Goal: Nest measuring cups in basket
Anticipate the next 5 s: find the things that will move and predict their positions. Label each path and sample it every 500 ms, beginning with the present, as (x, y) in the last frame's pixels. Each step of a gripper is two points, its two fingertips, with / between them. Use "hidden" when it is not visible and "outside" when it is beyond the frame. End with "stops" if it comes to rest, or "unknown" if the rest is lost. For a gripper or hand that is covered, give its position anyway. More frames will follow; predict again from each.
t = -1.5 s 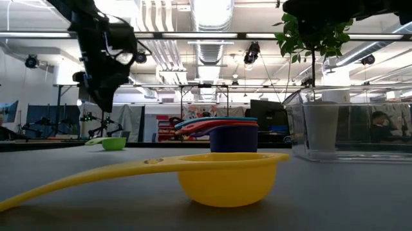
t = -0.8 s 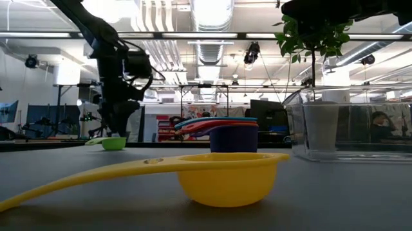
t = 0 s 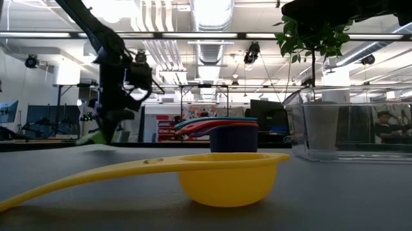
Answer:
green measuring cup: (99, 137) (136, 111) (174, 85) (204, 76) (218, 93) (225, 108) (226, 111) (226, 111) (226, 116) (225, 122) (225, 124)
robot's left gripper: (108, 141)/(108, 141) (142, 88)/(142, 87) (189, 54)/(189, 54) (223, 72)/(223, 72) (228, 92)/(229, 91) (228, 85)/(232, 81) (255, 81)/(260, 77) (242, 81)/(245, 77) (245, 104)/(247, 102) (206, 76)/(207, 72) (13, 77)/(10, 72)

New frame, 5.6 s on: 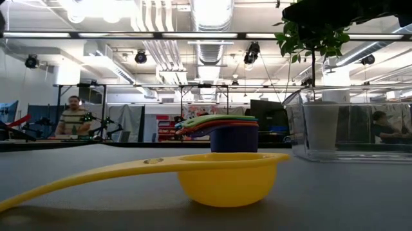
blue measuring cup: hidden hidden hidden hidden hidden hidden (214, 64) (227, 99) (231, 110) (227, 121) (227, 121)
robot's left gripper: outside outside outside outside (129, 19)/(129, 19) (201, 36)/(201, 36) (224, 70)/(224, 70) (233, 105)/(233, 104) (241, 108)/(241, 108) (228, 100)/(228, 96) (214, 37)/(214, 27)
robot's right gripper: (284, 13)/(284, 13) (285, 17)/(285, 17) (286, 20)/(286, 20) (286, 22)/(286, 22) (286, 21)/(286, 21) (285, 15)/(285, 15) (284, 8)/(284, 8) (284, 10)/(284, 10) (286, 20)/(286, 20) (286, 20)/(286, 20) (287, 26)/(287, 26)

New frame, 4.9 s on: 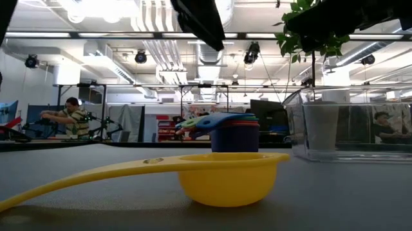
yellow measuring cup: (192, 177) (192, 177) (192, 177) (192, 177) (196, 171) (208, 146) (221, 106) (225, 110) (225, 117) stops
robot's left gripper: (219, 49)/(220, 41) outside (154, 102)/(147, 81) (152, 150)/(125, 134) (122, 189)/(99, 217) (144, 155)/(141, 161) (190, 93)/(196, 93) (193, 105)/(203, 107) (194, 101)/(211, 103) (185, 70)/(193, 68) (177, 69)/(178, 68)
robot's right gripper: (287, 26)/(287, 26) (286, 22)/(286, 22) (286, 22)/(286, 22) (286, 21)/(286, 21) (286, 21)/(286, 21) (286, 21)/(286, 21) (286, 21)/(286, 21) (286, 22)/(286, 22) (286, 22)/(286, 22) (282, 28)/(282, 28) (247, 33)/(247, 33)

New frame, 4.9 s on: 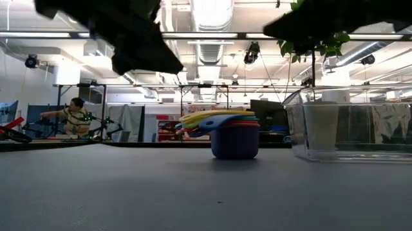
red measuring cup: (227, 133) (227, 133) (227, 133) (227, 133) (232, 133) stops
orange measuring cup: (226, 130) (226, 130) (226, 130) (226, 130) (231, 130) (235, 130) stops
teal measuring cup: (226, 127) (226, 127) (226, 127) (226, 127) (231, 127) stops
robot's left gripper: (179, 70)/(182, 67) (175, 81)/(175, 81) (186, 109)/(186, 109) (192, 131)/(192, 131) (208, 130)/(208, 130) (194, 107)/(194, 107) (195, 87)/(195, 87) (185, 98)/(185, 98) (195, 90)/(200, 82) (195, 104)/(208, 103) (200, 119)/(215, 121)
robot's right gripper: (263, 33)/(263, 33) (219, 78)/(219, 78) (230, 140)/(230, 140) (218, 153)/(218, 153) (206, 137)/(206, 137) (220, 108)/(220, 108) outside outside stops

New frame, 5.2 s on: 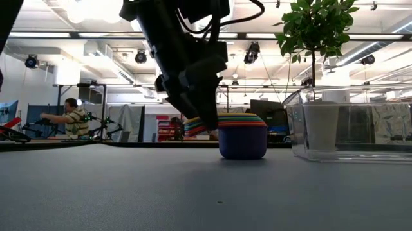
green measuring cup: (234, 125) (234, 125) (240, 105) (246, 85) (252, 65) (279, 28) (308, 15) (339, 36) (357, 60) (365, 81) (367, 100)
blue measuring cup: (234, 123) (234, 123) (240, 102) (245, 82) (251, 62) (278, 25) (306, 13) (338, 33) (356, 57) (364, 78) (366, 97)
yellow measuring cup: (232, 119) (232, 119) (238, 99) (244, 80) (250, 60) (277, 23) (305, 10) (336, 30) (354, 53) (363, 75) (364, 94)
purple measuring cup: (240, 141) (241, 141) (247, 120) (253, 100) (259, 79) (287, 41) (317, 31) (349, 50) (367, 74) (375, 97) (376, 118)
red measuring cup: (236, 133) (236, 133) (242, 113) (249, 92) (255, 72) (283, 34) (312, 23) (344, 43) (361, 67) (369, 89) (370, 109)
orange measuring cup: (235, 130) (236, 130) (242, 110) (248, 90) (254, 69) (282, 32) (311, 20) (342, 40) (360, 64) (368, 86) (369, 106)
teal measuring cup: (234, 128) (235, 128) (241, 107) (247, 87) (252, 67) (280, 30) (309, 18) (341, 38) (358, 62) (366, 84) (368, 103)
robot's left gripper: (199, 124)/(214, 127) (195, 134)/(209, 137) (202, 135)/(207, 136) (211, 116)/(215, 117) (221, 79)/(225, 78) (249, 44)/(253, 41) (272, 39)/(275, 35) (294, 69)/(299, 66) (329, 77)/(335, 76) (331, 95)/(338, 95) (325, 105)/(331, 105)

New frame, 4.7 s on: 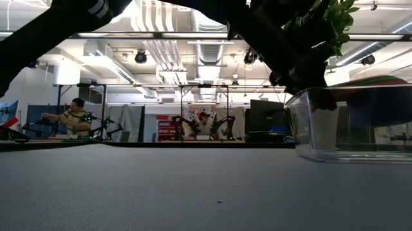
green measuring cup: (368, 90) (365, 107) (365, 117) stops
blue measuring cup: (368, 87) (365, 104) (364, 114) stops
yellow measuring cup: (366, 83) (363, 101) (362, 111) stops
purple measuring cup: (378, 106) (374, 126) (374, 136) stops
red measuring cup: (372, 98) (369, 117) (368, 128) stops
orange measuring cup: (371, 95) (368, 114) (367, 124) stops
teal measuring cup: (370, 92) (366, 110) (365, 121) stops
clear plastic basket: (355, 124) (349, 124) stops
robot's left gripper: (327, 102)/(333, 102) (322, 114)/(328, 115) (321, 114)/(330, 115) (296, 76)/(302, 72) (226, 30)/(227, 23) outside (103, 1)/outside (90, 22)/(87, 19) (91, 49)/(89, 47) stops
robot's right gripper: outside outside outside outside outside outside outside outside (361, 33)/(361, 33) (361, 41)/(361, 41) (361, 43)/(361, 43)

